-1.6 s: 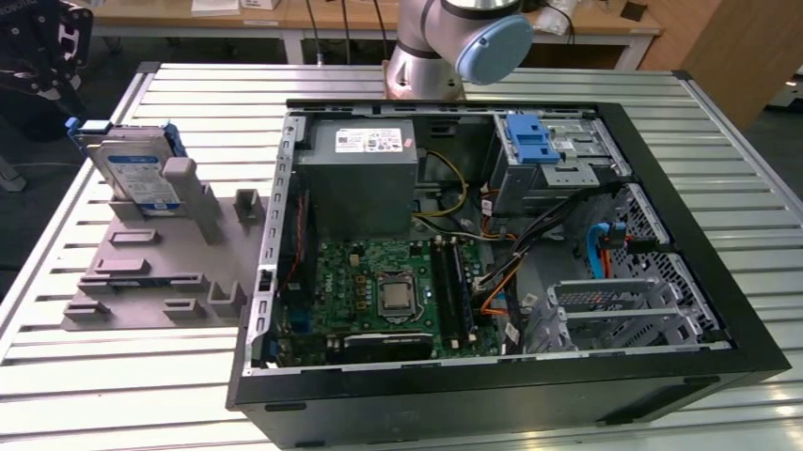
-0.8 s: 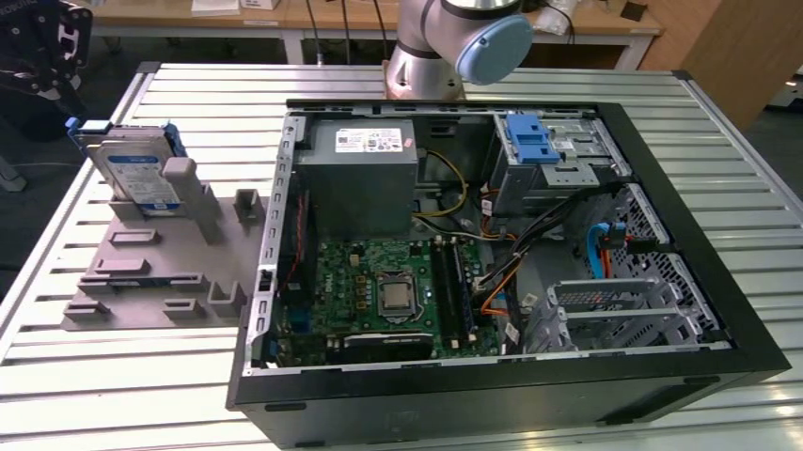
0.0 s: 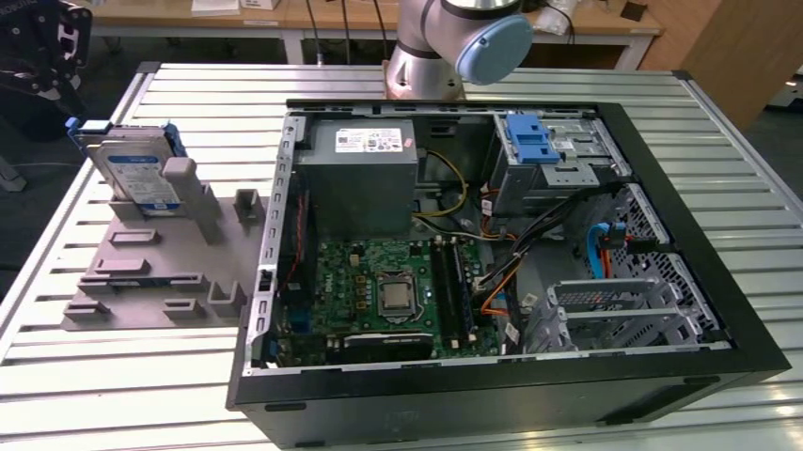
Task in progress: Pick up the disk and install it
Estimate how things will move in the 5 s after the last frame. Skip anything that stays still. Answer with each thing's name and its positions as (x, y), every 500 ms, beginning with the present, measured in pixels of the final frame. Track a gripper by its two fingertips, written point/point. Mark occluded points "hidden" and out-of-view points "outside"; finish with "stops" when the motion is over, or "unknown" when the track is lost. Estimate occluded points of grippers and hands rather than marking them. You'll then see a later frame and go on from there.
gripper: (73, 110)/(73, 110) (73, 110)/(73, 110) (73, 110)/(73, 110) (73, 110)/(73, 110) (73, 110)/(73, 111) (73, 110)/(73, 111) (76, 111)/(76, 111) (78, 109)/(75, 113) (84, 107)/(72, 123) (89, 104)/(73, 132) (96, 106)/(78, 136)

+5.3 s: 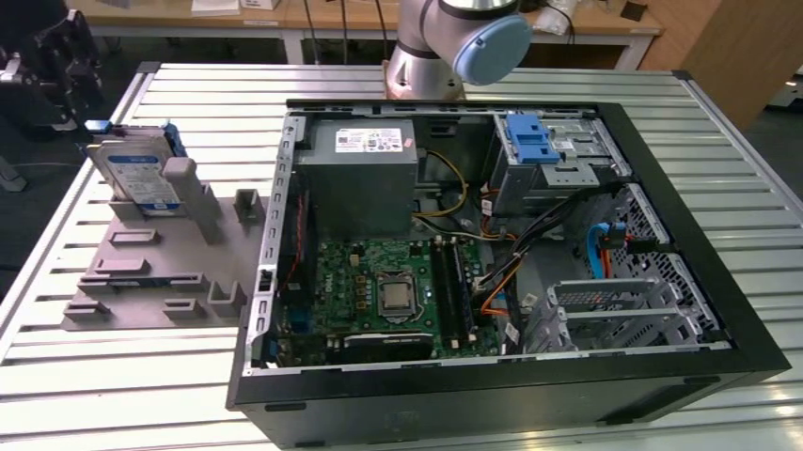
gripper: (98, 109)/(81, 139) (101, 116)/(84, 145) (105, 122)/(87, 151) (109, 127)/(91, 157) (112, 133)/(95, 163) (114, 139)/(100, 165) (112, 145)/(103, 162) (112, 146)/(104, 161) (110, 143)/(102, 158) stops

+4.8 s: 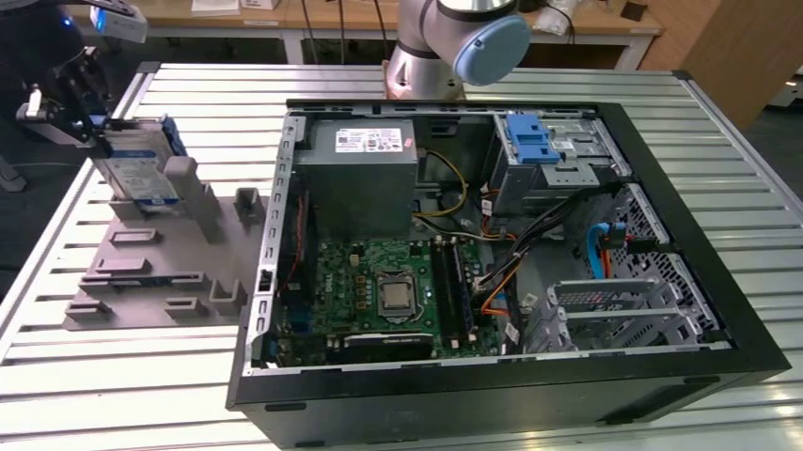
hard disk in blue caddy: (137, 164) (136, 162) (133, 157) (130, 153) (126, 145) (125, 144) stops
gripper: (109, 140)/(100, 155) (108, 139)/(99, 154) (105, 135)/(96, 149) (100, 126)/(90, 141) (95, 118)/(85, 133) (94, 117)/(84, 132) (94, 116)/(83, 131) stops

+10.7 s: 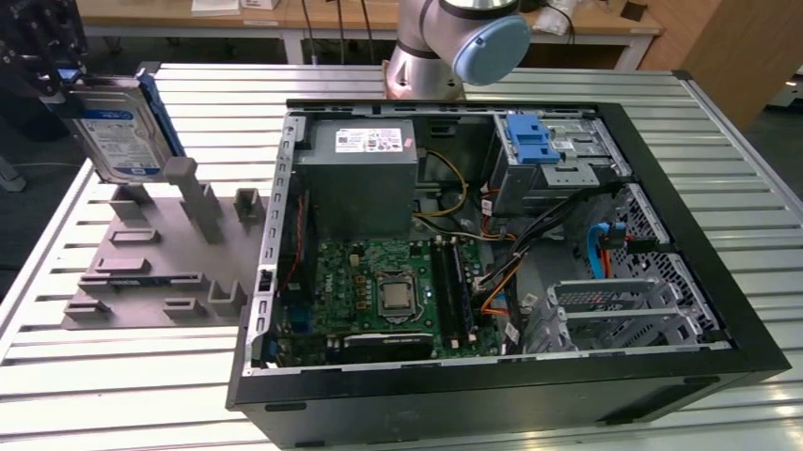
hard disk in blue caddy: (115, 129) (114, 125) (111, 122) (109, 118) (107, 114) (105, 111) (103, 108) (101, 104) (98, 99) (94, 93) (90, 86)
gripper: (83, 100)/(72, 114) (81, 96)/(70, 111) (79, 93)/(67, 107) (76, 89)/(64, 103) (74, 85)/(62, 100) (72, 81)/(59, 96) (69, 78)/(57, 92) (67, 74)/(54, 88) (64, 70)/(51, 84) (61, 65)/(48, 79) (54, 54)/(41, 69)

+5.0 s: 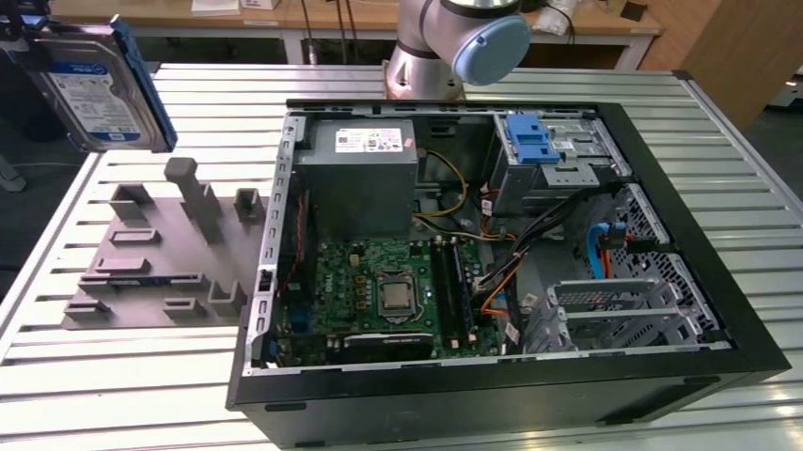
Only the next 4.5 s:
hard disk in blue caddy: (90, 86) (85, 78) (81, 70) (77, 63) (71, 53) (65, 43) (58, 32) (51, 17) (47, 7) (47, 5)
gripper: (54, 54)/(41, 69) (48, 44)/(34, 58) (43, 36)/(28, 50) (38, 28)/(22, 42) (32, 19)/(17, 33) (25, 9)/(9, 22) outside outside outside outside

